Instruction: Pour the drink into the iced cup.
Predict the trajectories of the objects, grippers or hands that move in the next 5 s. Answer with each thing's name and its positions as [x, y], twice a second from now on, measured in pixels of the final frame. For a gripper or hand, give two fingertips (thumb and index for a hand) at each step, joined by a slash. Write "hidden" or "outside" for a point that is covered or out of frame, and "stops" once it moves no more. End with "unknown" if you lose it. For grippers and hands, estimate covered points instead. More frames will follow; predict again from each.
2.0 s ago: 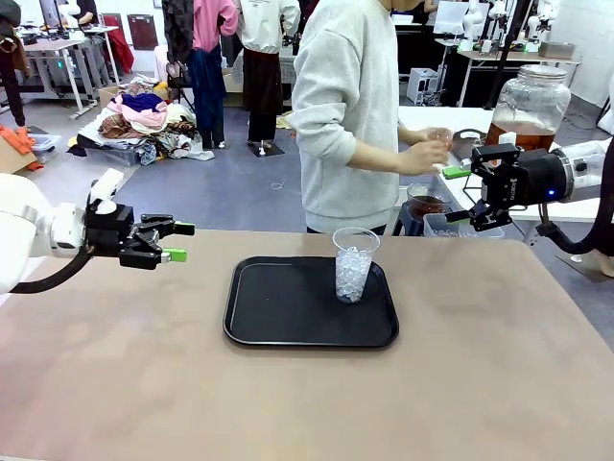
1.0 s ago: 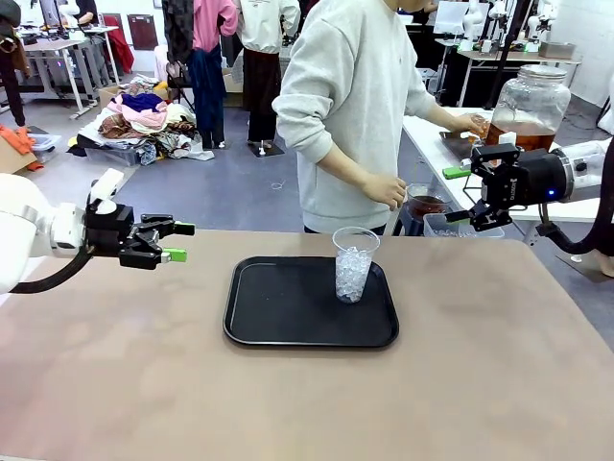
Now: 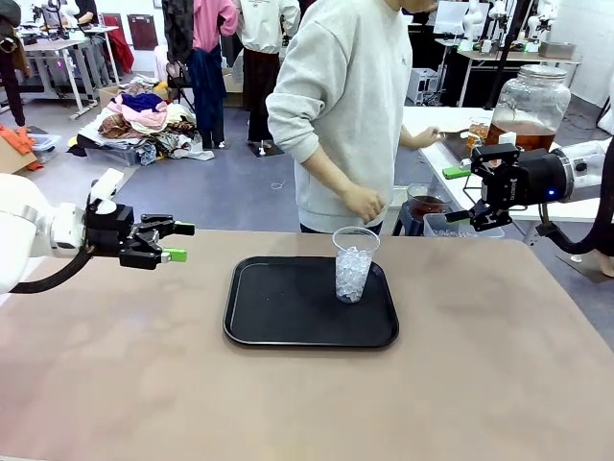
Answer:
hand on the left: [382, 203]/[381, 210] [324, 230]/[318, 241] [293, 230]/[286, 242] [271, 231]/[264, 244] [269, 231]/[263, 244] [270, 230]/[264, 243] [272, 228]/[266, 239] [258, 230]/[251, 243] [257, 230]/[251, 244] [261, 230]/[255, 243] [266, 229]/[259, 242]
hand on the right: [436, 139]/[443, 134] outside [376, 220]/[378, 228] [374, 219]/[381, 228] [375, 224]/[381, 232] [377, 227]/[380, 235] [380, 211]/[376, 223] [370, 190]/[371, 214] [361, 200]/[361, 234] [359, 205]/[358, 243] [358, 203]/[359, 242]

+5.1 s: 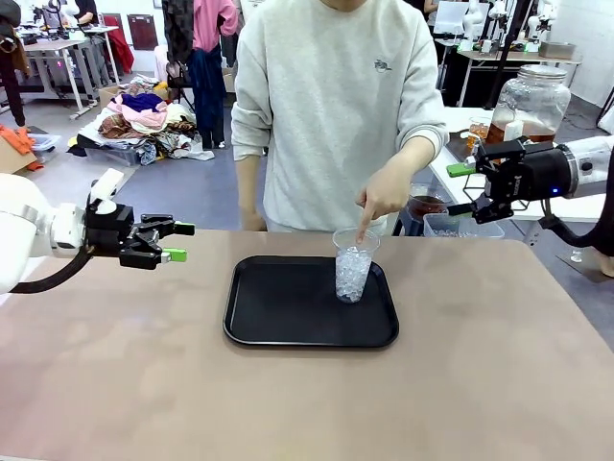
hand on the right: [358, 203]/[359, 242] [357, 201]/[358, 240] [355, 197]/[356, 237] [354, 196]/[356, 235] [353, 196]/[355, 234] [353, 194]/[355, 232] [352, 194]/[356, 232] [354, 194]/[357, 232] [353, 196]/[355, 234] [352, 183]/[356, 193] [366, 223]/[370, 232]
robot's right gripper: [449, 212]/[449, 173] [440, 214]/[446, 191] [437, 218]/[445, 196] [433, 212]/[444, 200] [423, 224]/[436, 233] [420, 227]/[434, 241] [419, 226]/[432, 242] [403, 237]/[412, 261] [393, 246]/[398, 270] [391, 247]/[396, 271] [386, 250]/[391, 274]

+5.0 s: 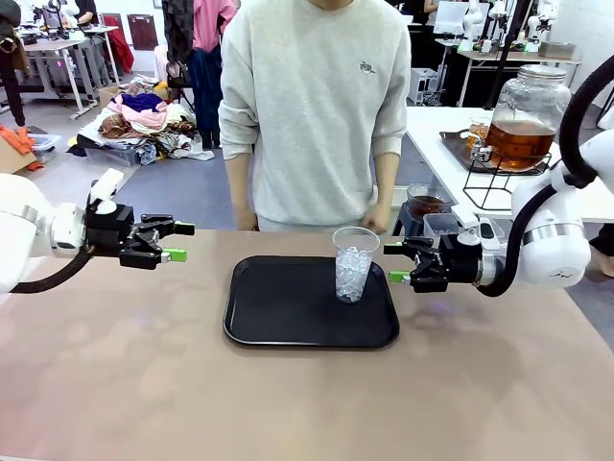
clear plastic cup of ice: [354, 265] [354, 265] [354, 265] [352, 265] [351, 264] [349, 264] [347, 263] [346, 262] [346, 261] [357, 228] [362, 203]
hand on the left: [257, 229]/[251, 242] [259, 229]/[253, 243] [266, 229]/[260, 242] [275, 226]/[269, 238] [278, 226]/[273, 236] [275, 228]/[269, 239] [272, 230]/[266, 242] [270, 226]/[265, 237] stops
hand on the right: [366, 223]/[370, 232] [372, 228]/[376, 238] [379, 231]/[383, 241] [385, 234]/[389, 243] [387, 235]/[392, 245] [385, 235]/[390, 245] [384, 234]/[389, 245] [381, 234]/[386, 245] [382, 234]/[387, 245] [390, 228]/[394, 238] [394, 223]/[398, 234]
robot's right gripper: [386, 250]/[391, 274] [374, 252]/[378, 275] [368, 254]/[373, 278] [362, 255]/[367, 279] [354, 257]/[359, 280] [347, 257]/[351, 278] [340, 254]/[342, 274] [336, 254]/[338, 272] [332, 256]/[334, 268] [341, 230]/[344, 243] [347, 188]/[351, 199]

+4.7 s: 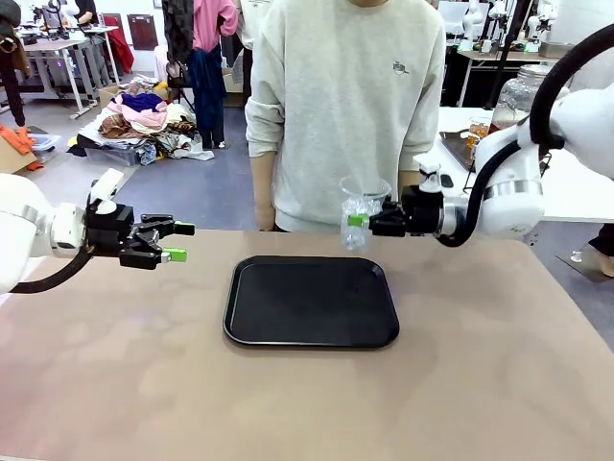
clear plastic cup of ice: [362, 212] [362, 197] [362, 194] [362, 195] [362, 195] [362, 195] [362, 195] [363, 195] [364, 194] [362, 193] [359, 194]
hand on the left: [273, 226]/[268, 236] [273, 227]/[267, 238] [271, 227]/[266, 239] [270, 228]/[264, 241] [264, 229]/[258, 242] [257, 230]/[251, 243] stops
hand on the right: [393, 225]/[397, 235] [395, 222]/[399, 233] [390, 201]/[377, 209] [383, 175]/[350, 179] [381, 165]/[341, 167] [382, 166]/[342, 167] [381, 165]/[342, 167] [383, 164]/[344, 167] [384, 163]/[346, 167] [380, 160]/[345, 165] [376, 160]/[345, 165]
robot's right gripper: [345, 210]/[349, 222] [347, 186]/[350, 196] [347, 188]/[350, 198] [347, 188]/[350, 198] [347, 188]/[350, 198] [347, 188]/[350, 198] [347, 188]/[350, 198] [347, 188]/[350, 198] [358, 188]/[363, 201] [384, 194]/[391, 208] [414, 214]/[425, 232]

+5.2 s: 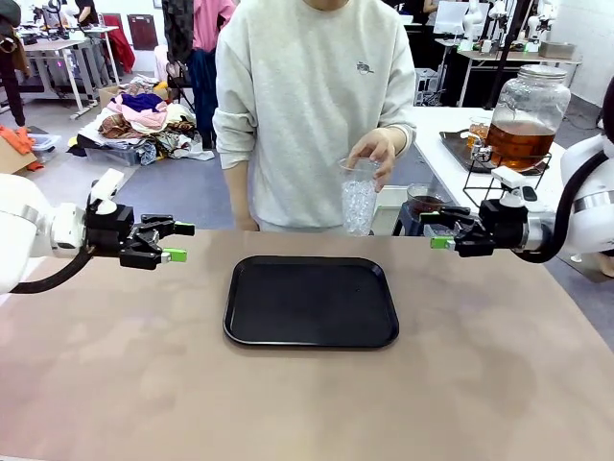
clear plastic cup of ice: [359, 195] [356, 193] [368, 181] [387, 176] [409, 176] [432, 177] [449, 175] [458, 174] stops
hand on the left: [258, 230]/[251, 243] [258, 230]/[251, 243] [263, 230]/[256, 243] [308, 213]/[303, 226] [380, 186]/[379, 197] [452, 159]/[454, 168] [478, 143]/[485, 144] [483, 137]/[491, 134] [484, 138]/[492, 135] [487, 140]/[493, 137] [489, 143]/[495, 140]
hand on the right: [374, 161]/[347, 167] [375, 159]/[343, 163] [388, 157]/[356, 152] [402, 158]/[378, 150] [415, 161]/[408, 153] [429, 164]/[437, 156] [445, 167]/[453, 155] [454, 168]/[463, 154] stops

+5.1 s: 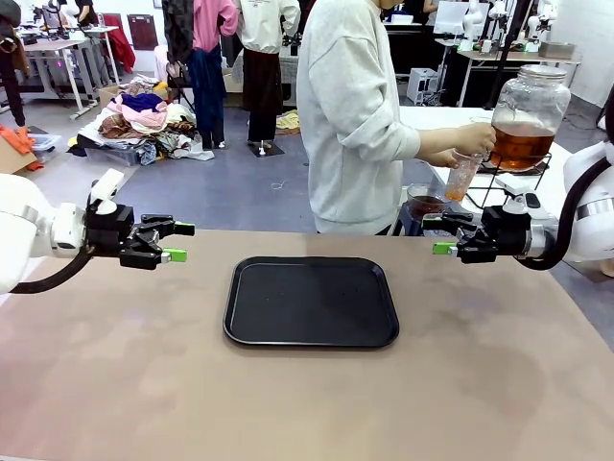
clear plastic cup of ice: [462, 174] [462, 174] [462, 174] [462, 174] [462, 174] [462, 174] [462, 174] [456, 173] [446, 169] [436, 165] [461, 138]
hand on the left: [489, 143]/[495, 141] [489, 143]/[495, 141] [490, 141]/[496, 138] [490, 140]/[496, 137] [489, 139]/[495, 137] [488, 139]/[494, 136] [484, 138]/[490, 135] [479, 140]/[486, 136] [475, 142]/[483, 137] [471, 145]/[479, 138] [426, 180]/[426, 185]
hand on the right: [458, 166]/[467, 154] [458, 166]/[467, 154] [458, 165]/[467, 154] [458, 165]/[467, 154] [458, 165]/[467, 154] [457, 165]/[467, 154] [456, 165]/[467, 154] [451, 162]/[462, 152] [442, 158]/[455, 148] [433, 154]/[448, 145] [462, 129]/[474, 120]

